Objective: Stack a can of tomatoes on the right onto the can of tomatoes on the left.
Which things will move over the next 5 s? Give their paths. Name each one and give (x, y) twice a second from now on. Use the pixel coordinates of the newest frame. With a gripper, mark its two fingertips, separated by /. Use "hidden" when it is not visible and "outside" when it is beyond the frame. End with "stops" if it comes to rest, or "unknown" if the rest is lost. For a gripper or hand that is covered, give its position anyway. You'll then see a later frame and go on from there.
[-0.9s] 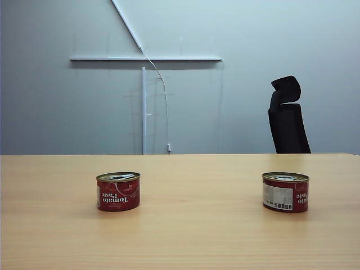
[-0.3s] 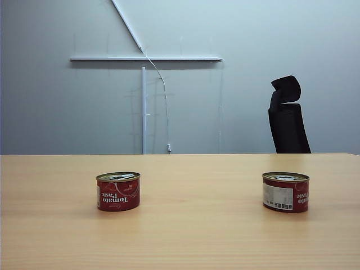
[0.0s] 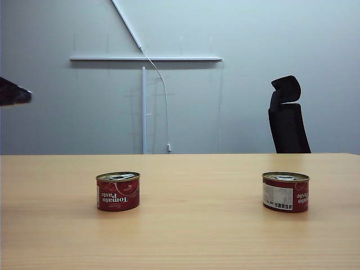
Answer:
red tomato paste can with white label: (286, 192) (286, 192) (286, 192) (254, 156) (176, 133) (126, 131) (119, 152) (117, 161) stops
robot's left gripper: (32, 98)/(32, 98) (45, 132)/(45, 132) (45, 141)/(45, 141) (45, 141)/(45, 141) (45, 139)/(45, 139) (44, 139)/(44, 139) (20, 138)/(20, 138) (19, 137)/(19, 137) (19, 137)/(19, 137) (14, 125)/(14, 125) outside
robot's right gripper: outside (335, 70)/outside (269, 179)/(310, 172) (250, 156)/(274, 156) (170, 84)/(194, 94) (99, 117)/(128, 124) (106, 147)/(134, 148) (103, 154)/(132, 154) (103, 156)/(132, 155) (85, 81)/(134, 96) outside

